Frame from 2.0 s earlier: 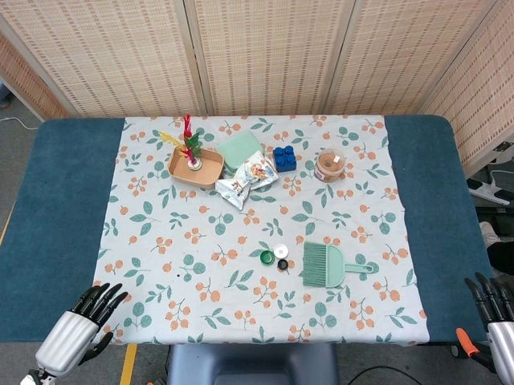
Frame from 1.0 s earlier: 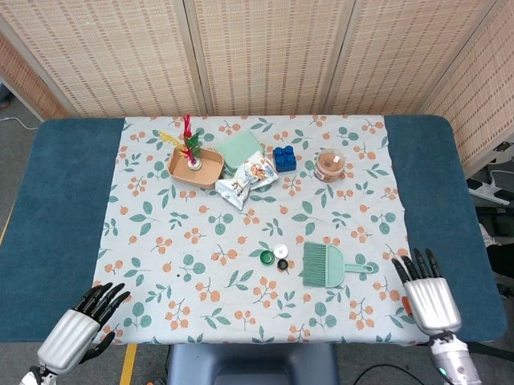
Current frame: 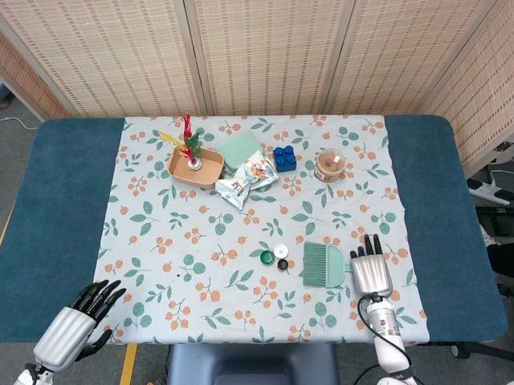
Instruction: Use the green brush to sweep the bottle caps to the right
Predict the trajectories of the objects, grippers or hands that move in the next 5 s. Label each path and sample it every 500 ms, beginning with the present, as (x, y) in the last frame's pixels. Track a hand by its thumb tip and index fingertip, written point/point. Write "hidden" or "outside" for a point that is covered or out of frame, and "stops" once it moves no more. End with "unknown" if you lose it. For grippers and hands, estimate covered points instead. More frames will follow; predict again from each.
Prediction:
green hand brush: (332, 265) (332, 265) (331, 265) (331, 263) (333, 259) (302, 262) (270, 268) (275, 259) (288, 255) (310, 248) (339, 233)
green bottle cap: (267, 257) (267, 257) (267, 257) (267, 257) (267, 257) (267, 257) hidden hidden hidden hidden (307, 235)
right robot hand: (358, 273)/(353, 252) (358, 272)/(352, 253) (357, 272)/(352, 254) (357, 271)/(352, 255) (359, 262)/(353, 247) (329, 259)/(325, 246) (300, 263)/(306, 251) (306, 254)/(310, 244) (320, 250)/(324, 240) (343, 243)/(347, 234) (371, 229)/(375, 219)

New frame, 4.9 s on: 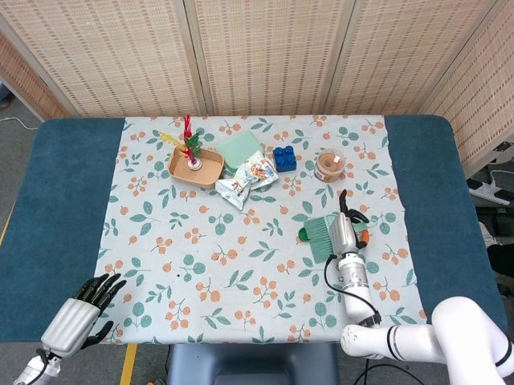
green hand brush: (333, 236) (363, 223) (385, 213) (353, 217) (311, 236) (325, 231) (350, 222) (380, 213) (385, 210) (340, 245) (309, 267)
green bottle cap: (305, 234) (312, 237) (316, 238) (316, 238) hidden hidden hidden (349, 221) stops
right robot hand: (365, 231)/(369, 221) (396, 219)/(398, 209) (419, 211)/(422, 200) (390, 216)/(395, 204) (345, 226)/(347, 214) (357, 219)/(356, 209) (381, 211)/(379, 201) (412, 205)/(411, 194) (423, 208)/(428, 196) (367, 245)/(364, 232) (329, 269)/(322, 251)

